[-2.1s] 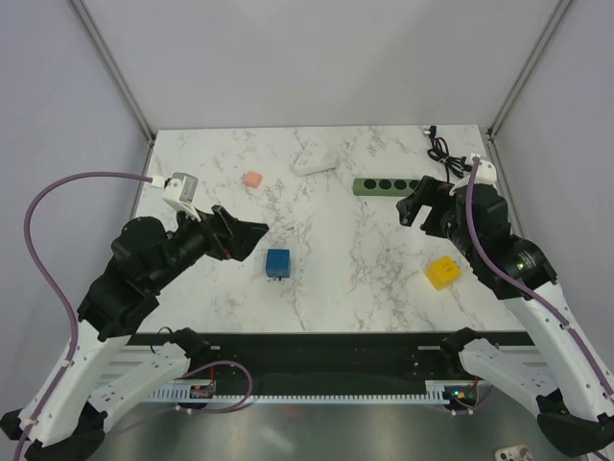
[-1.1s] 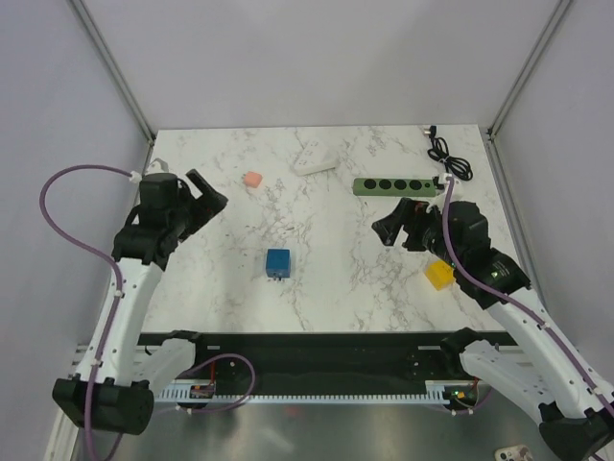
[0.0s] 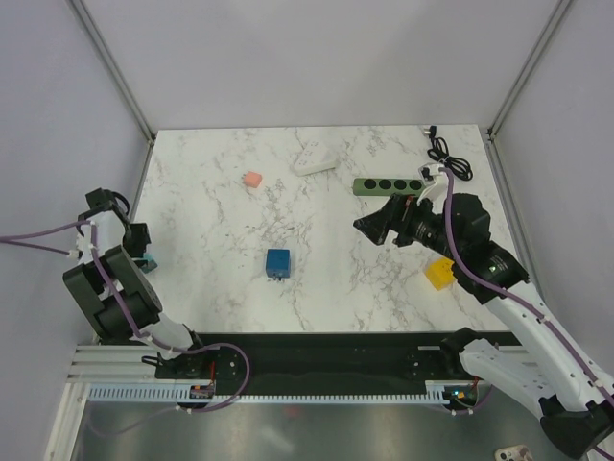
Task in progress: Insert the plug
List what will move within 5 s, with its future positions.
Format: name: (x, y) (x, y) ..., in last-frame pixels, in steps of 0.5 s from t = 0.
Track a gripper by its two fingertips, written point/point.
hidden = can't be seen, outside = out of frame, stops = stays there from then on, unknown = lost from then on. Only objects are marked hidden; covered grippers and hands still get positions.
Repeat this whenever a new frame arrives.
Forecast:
small teal plug: (147, 263) (147, 261) (156, 253) (162, 250) (160, 250) (160, 250) (162, 248) (199, 227) (277, 221) (308, 261) (318, 272)
robot's left gripper: (148, 268)/(147, 245) (142, 268)/(140, 247) (155, 258)/(157, 243) (187, 251)/(200, 231) (147, 247)/(163, 226) (153, 251)/(167, 233) (156, 257)/(168, 243) (192, 221)/(205, 213) (279, 224)/(291, 230) (306, 263)/(315, 276) (316, 266)/(325, 279)
robot's right gripper: (356, 221)/(379, 219) (356, 219)/(379, 217) (355, 220)/(379, 218) (363, 222)/(385, 218) (366, 224)/(389, 219) (363, 232)/(387, 223) (364, 232)/(389, 222) (356, 231)/(381, 226) (352, 222)/(372, 216) (329, 239)/(342, 239) (317, 263)/(328, 263)

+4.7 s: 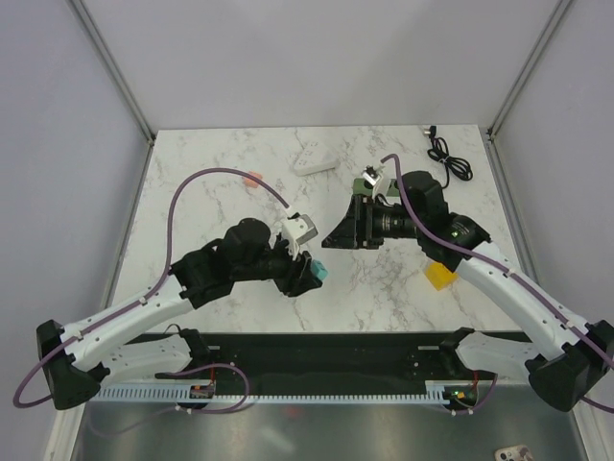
small teal plug: (317, 272) (319, 273) (316, 274) (315, 258) (385, 179) hidden hidden hidden hidden hidden hidden
robot's left gripper: (313, 269)/(322, 282) (317, 268)/(325, 282) (315, 269)/(323, 284) (301, 252)/(319, 284) (273, 247)/(297, 274) (264, 245)/(291, 271) stops
robot's right gripper: (323, 243)/(335, 243) (315, 272)/(322, 272) (314, 275)/(319, 276) (316, 256)/(321, 257) (386, 173)/(396, 174) (412, 167)/(421, 170) (420, 164)/(426, 171) (420, 167)/(422, 175) (419, 169)/(421, 177) stops

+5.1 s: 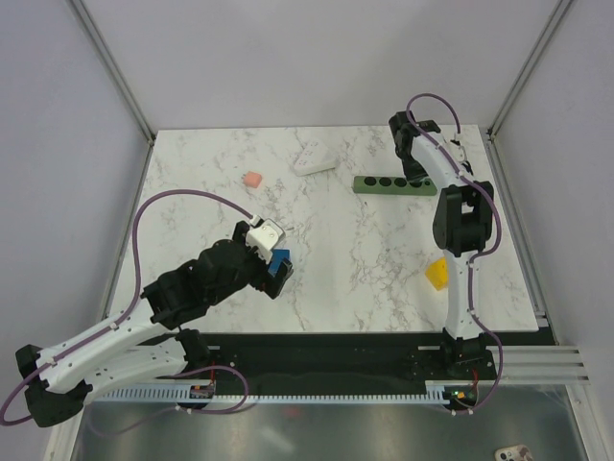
small teal plug: hidden hidden hidden hidden (422, 174) (424, 177) hidden (422, 217) stops
green power strip: (395, 185) (397, 182) (399, 178) (401, 178) (402, 181) (403, 195) (403, 220) (405, 234) stops
robot's left gripper: (264, 245)/(292, 269) (263, 245)/(291, 268) (264, 245)/(292, 269) (259, 242)/(288, 266) (258, 241)/(286, 265) (272, 234)/(301, 255) (288, 237)/(318, 253) (296, 238)/(324, 254) (293, 242)/(321, 257) (289, 244)/(318, 258) (288, 244)/(316, 259)
robot's right gripper: (418, 172)/(420, 180) (419, 171)/(420, 179) (420, 165)/(422, 173) (419, 168)/(424, 175) (422, 174)/(428, 180) (424, 188)/(431, 193) (409, 218)/(418, 221) (417, 220)/(426, 225) stops

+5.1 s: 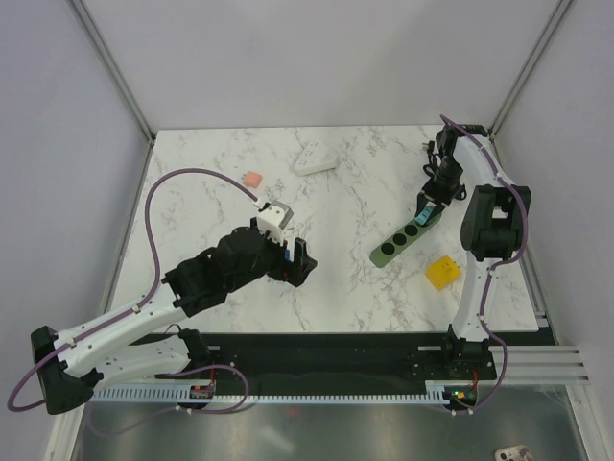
robot's right gripper: (420, 217)/(427, 222) (420, 218)/(427, 223) (420, 219)/(427, 224) (419, 219)/(427, 224) (418, 215)/(425, 221) (418, 215)/(425, 221) (420, 215)/(426, 220) (420, 216)/(427, 221) (420, 214)/(428, 219) (415, 200)/(434, 213) (421, 192)/(438, 203)

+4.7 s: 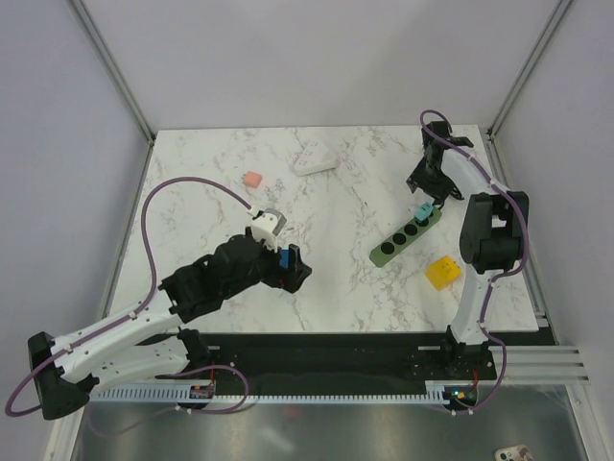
robot's left gripper: (282, 255)/(310, 268) (279, 256)/(307, 269) (276, 255)/(303, 269) (276, 255)/(303, 269) (275, 254)/(302, 268) (276, 255)/(303, 269) (279, 257)/(307, 270) (281, 250)/(309, 263) (276, 249)/(304, 262) (275, 250)/(304, 263) (273, 246)/(304, 258)
robot's right gripper: (417, 192)/(435, 204) (426, 190)/(443, 201) (421, 203)/(434, 213) (421, 212)/(428, 217) (419, 212)/(426, 218) (417, 216)/(424, 222) (417, 217)/(424, 222) (417, 210)/(428, 218) (427, 182)/(438, 190) (427, 204)/(430, 205) (422, 196)/(436, 204)

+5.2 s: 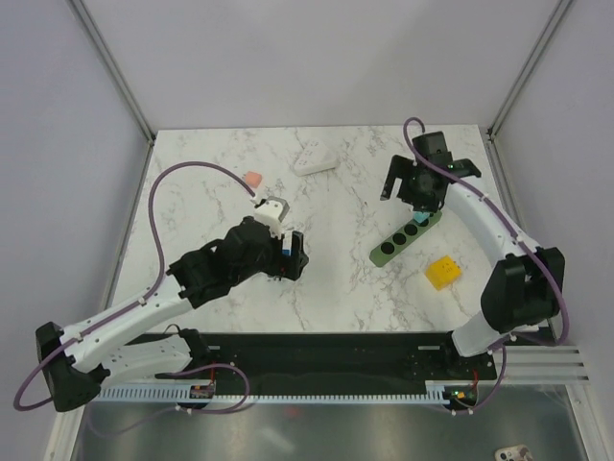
blue cube adapter: (278, 263) (278, 263) (278, 262) (279, 260) (278, 260) (280, 261) (281, 260) (299, 255) (329, 253) (341, 258) (349, 255)
robot's left gripper: (275, 247)/(306, 258) (268, 253)/(299, 259) (269, 258)/(297, 263) (267, 255)/(294, 262) (265, 256)/(293, 262) (267, 253)/(295, 260) (270, 259)/(291, 264) (282, 260)/(302, 265) (319, 252)/(328, 255) (330, 250)/(328, 252) (343, 248)/(339, 250)
robot's right gripper: (385, 197)/(415, 207) (378, 213)/(407, 220) (374, 211)/(402, 217) (374, 212)/(402, 217) (374, 213)/(401, 219) (374, 214)/(401, 220) (374, 213)/(401, 219) (372, 209)/(398, 211) (352, 227)/(355, 196) (366, 259)/(356, 218) (360, 268)/(346, 230)

